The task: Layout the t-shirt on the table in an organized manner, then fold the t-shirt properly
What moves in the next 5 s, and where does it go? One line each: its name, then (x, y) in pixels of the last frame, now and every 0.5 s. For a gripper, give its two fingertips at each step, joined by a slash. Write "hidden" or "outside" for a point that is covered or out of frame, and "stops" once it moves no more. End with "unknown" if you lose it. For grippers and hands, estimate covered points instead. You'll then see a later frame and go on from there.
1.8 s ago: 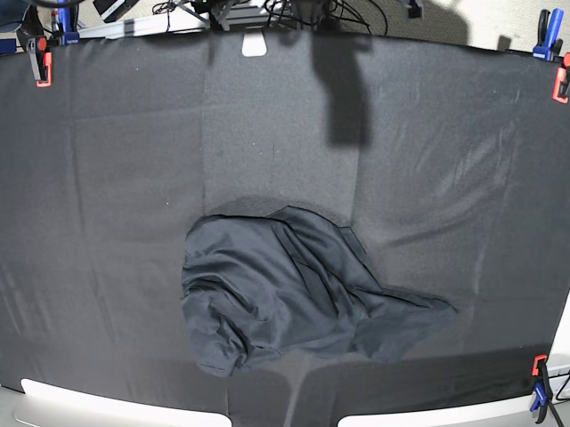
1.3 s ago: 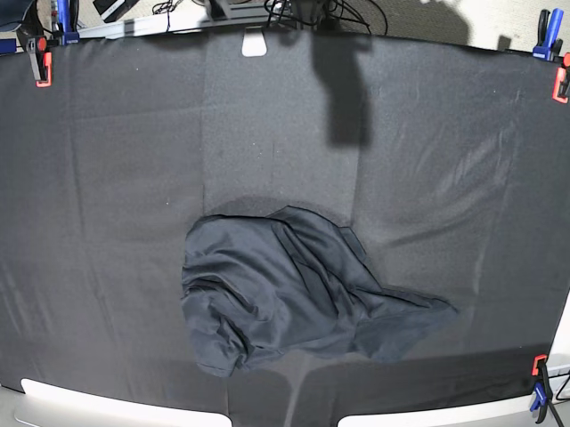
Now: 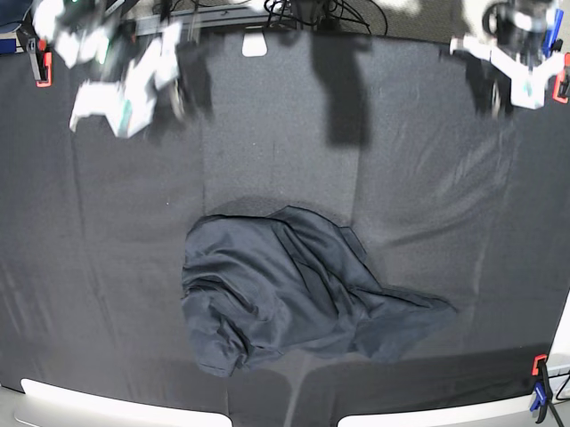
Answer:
dark navy t-shirt: (294, 294) (294, 294) (294, 294) (296, 299) (301, 305) (310, 309) (308, 315) (292, 306) (249, 280) (203, 253) (203, 252)
robot's left gripper: (502, 120)/(489, 117) (507, 151)/(493, 148) (508, 157)/(494, 155) (509, 163)/(495, 161) (508, 161)/(495, 159) (508, 161)/(495, 159) (508, 160)/(494, 158) (503, 143)/(490, 141) (494, 156)/(481, 154) (379, 182)/(365, 172) (362, 218)/(351, 204)
robot's right gripper: (193, 116)/(168, 135) (177, 237)/(148, 244) (200, 252)/(176, 250) (220, 252)/(213, 252) (203, 350)/(201, 350) (212, 401)/(210, 402) outside (197, 368)/(196, 369) (46, 262)/(45, 262) (17, 233)/(15, 233) (19, 225)/(18, 226)

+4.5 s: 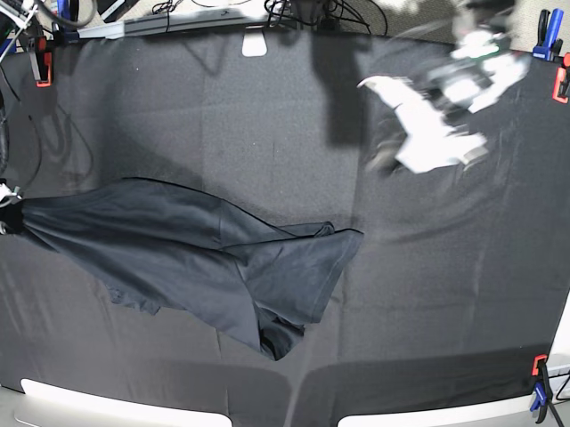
dark navy t-shirt: (203, 253) (203, 252) (203, 252) (213, 251) (224, 251) (222, 244) (220, 237) (217, 233) (214, 233) (205, 237) (199, 239)
robot's left gripper: (379, 182)/(365, 172) (362, 218)/(351, 204) (361, 240)/(353, 226) (367, 240)/(367, 239) (461, 295)/(461, 295) (489, 212)/(488, 212) (417, 199)/(396, 190) (380, 196)/(363, 192) (344, 174)/(343, 174) (147, 91)/(146, 90) (115, 104)/(111, 92)
robot's right gripper: (17, 233)/(15, 233) (19, 225)/(18, 226) (19, 225)/(18, 225) (22, 230)/(21, 230) (27, 237)/(25, 238) (30, 238)/(24, 239) (31, 243)/(14, 244) (32, 244)/(14, 245) (31, 247)/(13, 248) (30, 248)/(13, 249) (36, 247)/(19, 248)

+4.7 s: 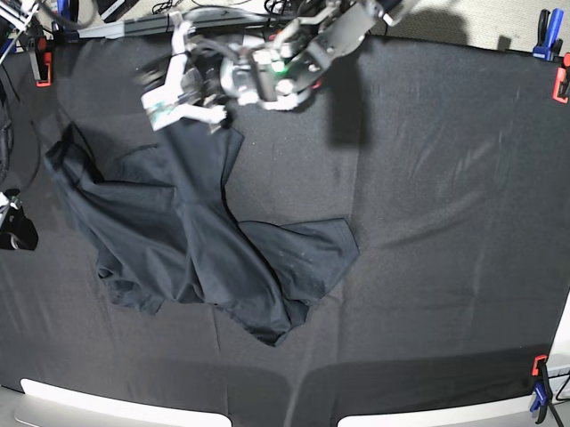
dark navy t-shirt: (199, 240) (199, 238) (198, 234) (198, 231) (198, 231) (198, 231) (198, 231) (203, 227) (212, 219) (232, 205) (238, 201)
robot's left gripper: (133, 82)/(132, 81) (129, 127)/(121, 103) (284, 265)/(265, 251) (412, 266)/(392, 258) (457, 211)/(438, 207) (456, 201)/(436, 197) (455, 201)/(436, 197) (456, 203)/(436, 199) (465, 205)/(445, 202) (547, 209)/(529, 210) (544, 212)/(526, 212)
robot's right gripper: (31, 250)/(14, 251) (37, 244)/(20, 245) (47, 251)/(31, 254) (148, 259)/(127, 274) (256, 325)/(232, 338) (288, 327)/(265, 334) (279, 313)/(259, 319) (279, 332)/(278, 333) (384, 293)/(383, 295) (440, 159)/(439, 161) (447, 145)/(438, 170)

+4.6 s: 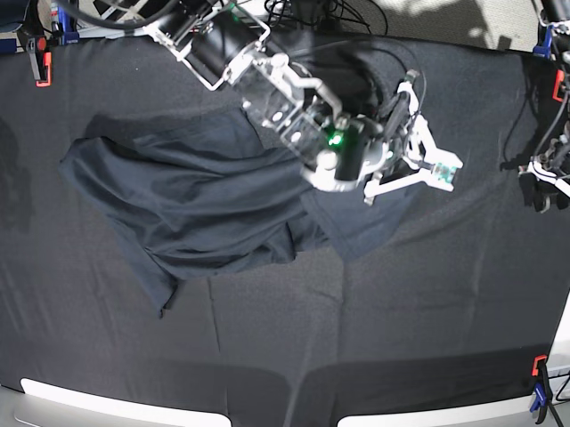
robot's left gripper: (550, 210)/(532, 211) (540, 219)/(521, 217) (419, 207)/(398, 190) (329, 206)/(309, 187) (325, 209)/(308, 192) (343, 211)/(342, 210) (341, 223)/(339, 222) (340, 222)/(328, 214) (337, 236)/(324, 227) (346, 233)/(334, 225) (349, 218)/(340, 212)
robot's right gripper: (438, 148)/(436, 151) (434, 174)/(424, 198) (241, 263)/(221, 273) (166, 218)/(147, 225) (168, 218)/(149, 225) (169, 220)/(149, 227) (169, 220)/(149, 227) (172, 221)/(153, 228) stops

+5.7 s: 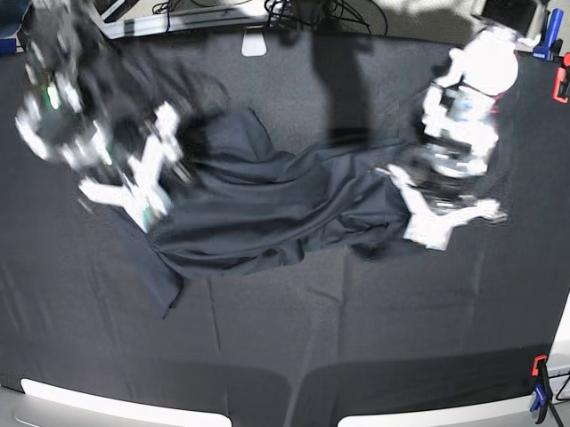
dark navy t-shirt: (252, 201) (259, 199) (264, 198) (264, 198) (267, 198) (267, 225) (267, 258) (263, 316) (296, 354) (290, 305) (289, 247)
robot's left gripper: (426, 238)/(425, 238) (477, 213)/(476, 213) (493, 194)/(492, 195) (493, 194)/(492, 194) (497, 195)/(496, 195) (528, 244)/(527, 245) (530, 316)/(528, 316) (493, 408)/(492, 409) outside (545, 299)/(545, 299) (525, 162)/(525, 163)
robot's right gripper: (187, 177)/(168, 195) (158, 119)/(144, 141) (150, 126)/(140, 146) (178, 140)/(171, 159) (158, 185)/(157, 186) (90, 287)/(89, 288) (76, 333)/(75, 333) outside outside (91, 360)/(90, 360) (63, 229)/(62, 230)

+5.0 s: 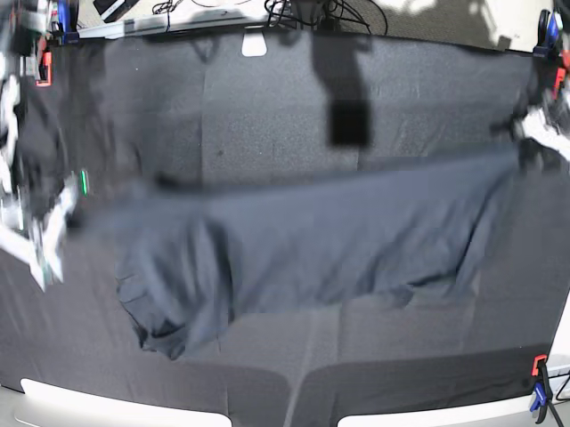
dark navy t-shirt: (289, 247) (294, 216) (298, 185) (299, 172) (298, 171) (298, 171) (298, 171) (298, 171) (298, 171) (307, 177) (319, 184)
robot's left gripper: (525, 162)/(525, 163) (511, 109)/(510, 109) (512, 94)/(511, 94) (541, 101)/(522, 98) outside/(556, 191) (500, 291)/(481, 286) (439, 292)/(420, 289) (421, 291)/(402, 287) (387, 280)/(372, 274) (433, 309)/(432, 309) (479, 346)/(467, 346)
robot's right gripper: (63, 229)/(62, 230) (60, 127)/(60, 127) (67, 92)/(66, 92) (67, 89)/(53, 99) (83, 187)/(68, 194) (76, 224)/(54, 229) (78, 225)/(57, 230) stops

